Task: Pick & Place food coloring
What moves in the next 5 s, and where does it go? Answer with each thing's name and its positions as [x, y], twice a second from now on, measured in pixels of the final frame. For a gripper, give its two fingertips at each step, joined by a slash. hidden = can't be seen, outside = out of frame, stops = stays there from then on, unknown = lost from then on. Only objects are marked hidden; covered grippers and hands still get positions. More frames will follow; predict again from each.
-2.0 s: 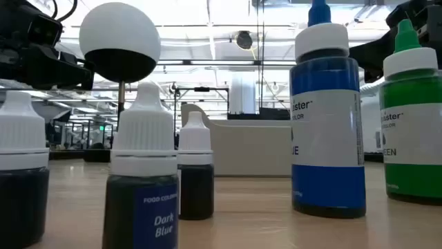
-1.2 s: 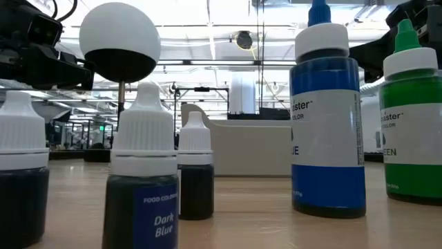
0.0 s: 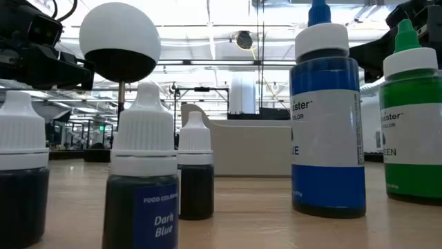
robot's left gripper: [91, 76]/[87, 75] [91, 76]/[87, 76] [91, 76]/[87, 75] [91, 76]/[87, 76] [91, 76]/[87, 76] [91, 76]/[87, 75] [91, 76]/[87, 76] [91, 76]/[87, 75] [91, 76]/[87, 76] [91, 76]/[87, 75] [95, 50]/[91, 47]

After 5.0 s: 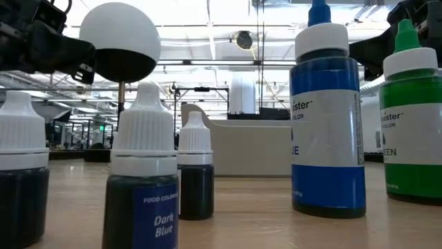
robot's left gripper: [95, 50]/[91, 47] [90, 48]/[86, 45] [87, 41]/[82, 37] [92, 35]/[88, 32] [92, 40]/[88, 37] [96, 44]/[92, 41] [100, 48]/[96, 46] stops
robot's right gripper: [342, 62]/[342, 62] [344, 11]/[344, 12] outside outside outside outside outside outside outside outside outside

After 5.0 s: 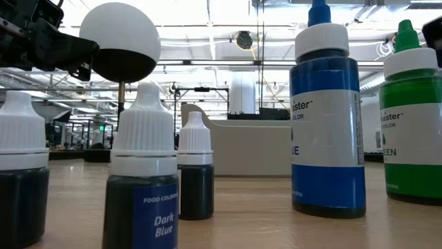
large black food coloring bottle: hidden [353, 10] [265, 19] [225, 44] [217, 81] [209, 117] [203, 132] stops
robot's right gripper: outside outside outside [210, 45]/[212, 51] [202, 87]/[205, 90] [200, 106]/[204, 109] [196, 115]/[201, 117] [195, 114]/[202, 117] [199, 75]/[205, 81] outside [342, 15]/[335, 22]

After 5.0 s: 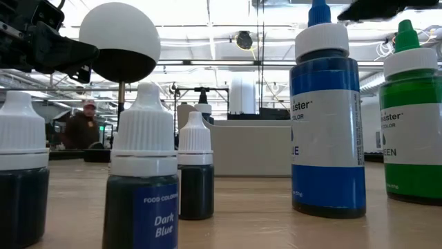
large blue food coloring bottle: [327, 116] [327, 116] [327, 116] [327, 116] [327, 116] [327, 116] [327, 116] [327, 116] [330, 115] [330, 105] [273, 71]
robot's left gripper: [99, 52]/[96, 50] [100, 51]/[96, 49] [119, 40]/[117, 37] outside outside [296, 6]/outside [288, 54]/outside [310, 74]/[381, 17] [325, 61]/[379, 14] [347, 42]/[379, 9] outside
robot's right gripper: [342, 15]/[335, 22] [338, 29]/[336, 31] [337, 38]/[337, 38] [339, 30]/[339, 30] [344, 25]/[344, 25] stops

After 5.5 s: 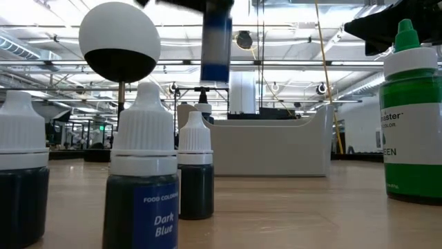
large blue food coloring bottle: [217, 37] [210, 71] [205, 94] [210, 118] [210, 124] [209, 127] [208, 128] [204, 128] stops
robot's left gripper: [224, 14]/[234, 6] [213, 52]/[224, 45] [209, 71]/[220, 66] [215, 95]/[226, 92] [211, 106]/[221, 105] [211, 111]/[220, 110] [210, 112]/[221, 111] [208, 104]/[219, 102] [205, 111]/[221, 109] [205, 103]/[225, 102] [168, 26]/[177, 17]

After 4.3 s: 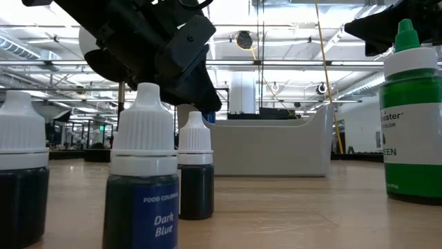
robot's left gripper: [203, 110]/[223, 109] [199, 56]/[215, 45] [141, 56]/[141, 54] [135, 10]/[135, 10] outside [107, 32]/[106, 31] [109, 34]/[105, 32] [121, 32]/[119, 29] [122, 33]/[120, 30] stops
robot's right gripper: [345, 23]/[345, 23] [345, 24]/[345, 24] [345, 28]/[345, 28] [345, 28]/[345, 28] [345, 29]/[345, 29] [346, 42]/[346, 42] [346, 2]/[346, 2] outside outside outside outside

